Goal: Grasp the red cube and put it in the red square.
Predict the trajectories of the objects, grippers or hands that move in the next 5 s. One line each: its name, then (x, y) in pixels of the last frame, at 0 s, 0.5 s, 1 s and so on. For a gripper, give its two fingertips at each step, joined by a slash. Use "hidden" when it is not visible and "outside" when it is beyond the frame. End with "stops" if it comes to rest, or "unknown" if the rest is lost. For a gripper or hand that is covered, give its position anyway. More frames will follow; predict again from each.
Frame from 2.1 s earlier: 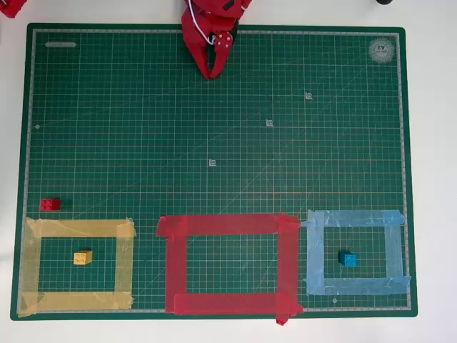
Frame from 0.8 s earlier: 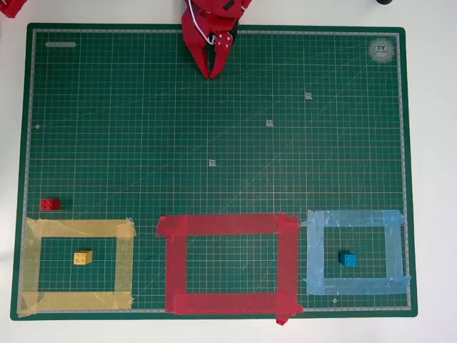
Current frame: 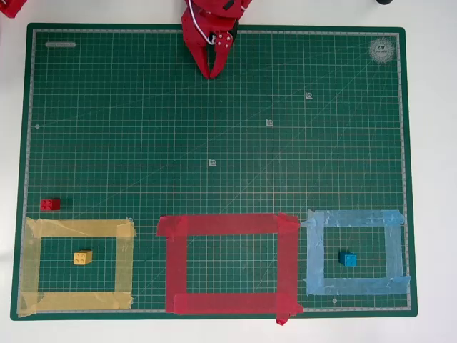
red cube: (50, 204) (50, 204) (50, 204) (50, 204) (50, 204) (50, 204) (50, 204) (50, 205) (50, 208) (49, 208) (43, 231)
gripper: (210, 78)/(210, 78) (209, 78)/(209, 78) (146, 137)/(146, 137) (79, 201)/(79, 201) (63, 185)/(63, 185) (50, 173)/(50, 173) (42, 175)/(47, 180) (47, 192)/(63, 208) (47, 207)/(64, 222) (45, 208)/(50, 214) (38, 216)/(44, 222)

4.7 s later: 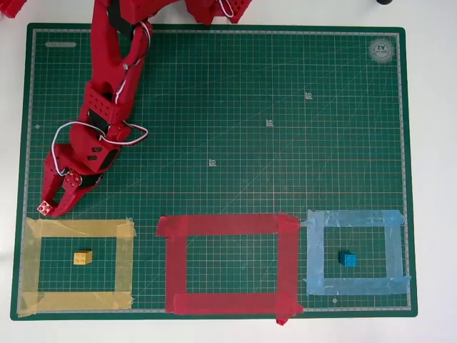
red cube: (47, 207) (41, 247) (132, 248) (194, 252) (192, 261) (202, 265) (204, 257) (206, 249) stops
gripper: (45, 208)/(50, 214) (40, 249)/(48, 255) (190, 244)/(200, 245) (185, 259)/(195, 260) (174, 270)/(183, 272) (198, 273)/(208, 273) (202, 250)/(210, 251) (202, 254)/(210, 254) (202, 254)/(212, 255) (202, 255)/(217, 257) (191, 264)/(216, 266)

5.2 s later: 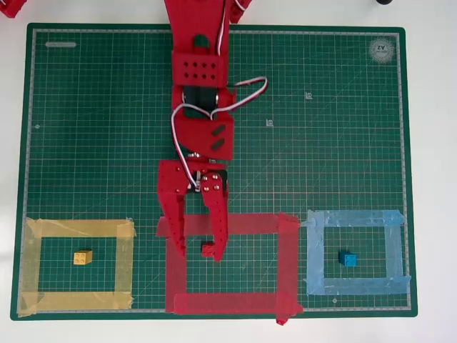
gripper: (184, 259)/(213, 262) (184, 148)/(185, 148) (208, 111)/(209, 111) (210, 80)/(211, 80) stops

